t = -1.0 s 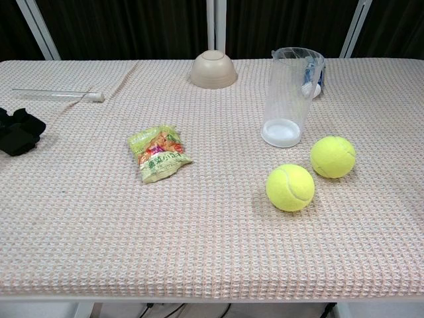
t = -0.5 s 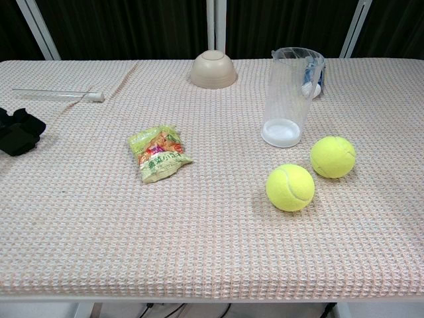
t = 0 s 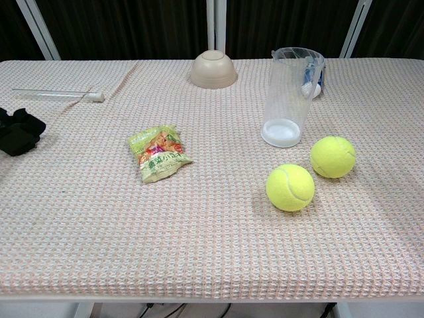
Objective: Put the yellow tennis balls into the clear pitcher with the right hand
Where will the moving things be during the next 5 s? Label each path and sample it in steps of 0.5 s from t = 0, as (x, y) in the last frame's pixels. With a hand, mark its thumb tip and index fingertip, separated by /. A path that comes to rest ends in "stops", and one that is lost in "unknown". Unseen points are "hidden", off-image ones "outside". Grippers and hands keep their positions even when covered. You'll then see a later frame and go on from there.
yellow tennis ball: (333, 157) (333, 157) (335, 159) (363, 127) (361, 24) (321, 17) (285, 114) (283, 121) stops
yellow tennis ball: (290, 187) (290, 187) (290, 187) (290, 187) (290, 187) (290, 187) (290, 187) (290, 187) (290, 187) (292, 189) (298, 92)
right robot hand: outside (381, 180)/(343, 109) (346, 187)/(316, 143) (352, 154)/(333, 122) (340, 50)/(327, 23) (304, 42)/(293, 13) (294, 57)/(270, 1) (289, 125)/(231, 35) (315, 192)/(251, 120) (310, 209)/(267, 169) (309, 122)/(277, 69)

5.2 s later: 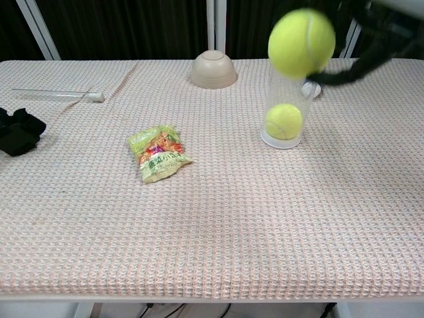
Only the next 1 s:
yellow tennis ball: (301, 43) (333, 0) (321, 23)
right robot hand: (309, 77)/(282, 15) (335, 23)/(308, 0) (323, 48)/(301, 0)

